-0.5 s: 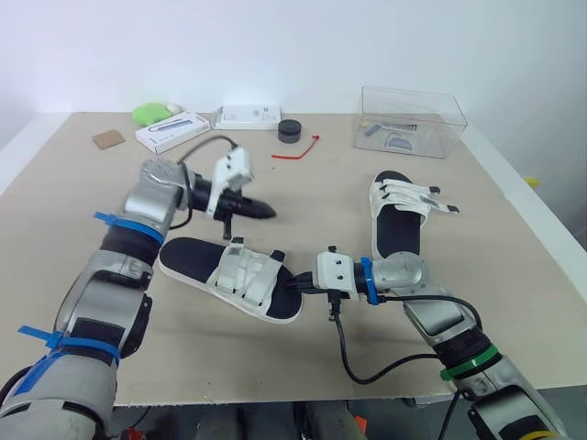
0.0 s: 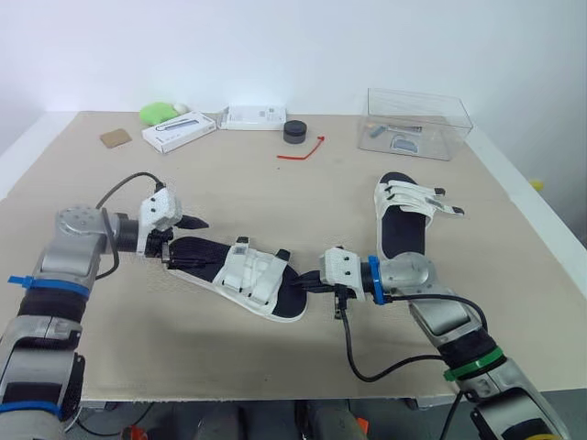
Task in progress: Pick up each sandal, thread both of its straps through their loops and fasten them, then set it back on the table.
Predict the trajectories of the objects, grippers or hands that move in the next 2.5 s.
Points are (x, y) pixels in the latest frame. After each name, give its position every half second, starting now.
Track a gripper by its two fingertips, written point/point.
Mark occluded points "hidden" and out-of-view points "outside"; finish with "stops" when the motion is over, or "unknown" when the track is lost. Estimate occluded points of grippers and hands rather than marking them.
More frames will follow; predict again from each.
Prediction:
white and black sandal: (237, 278) (245, 282) (247, 281) (243, 273) (213, 236) (183, 199)
left gripper: (209, 225)/(207, 263) (229, 225)/(228, 265) (250, 239)/(242, 274) (258, 243)/(247, 272) (220, 206)/(218, 222) (182, 169)/(190, 173)
right gripper: (292, 280)/(290, 286) (339, 248)/(333, 291) (349, 237)/(339, 278) (354, 227)/(341, 265) (345, 221)/(330, 258) (337, 215)/(319, 250)

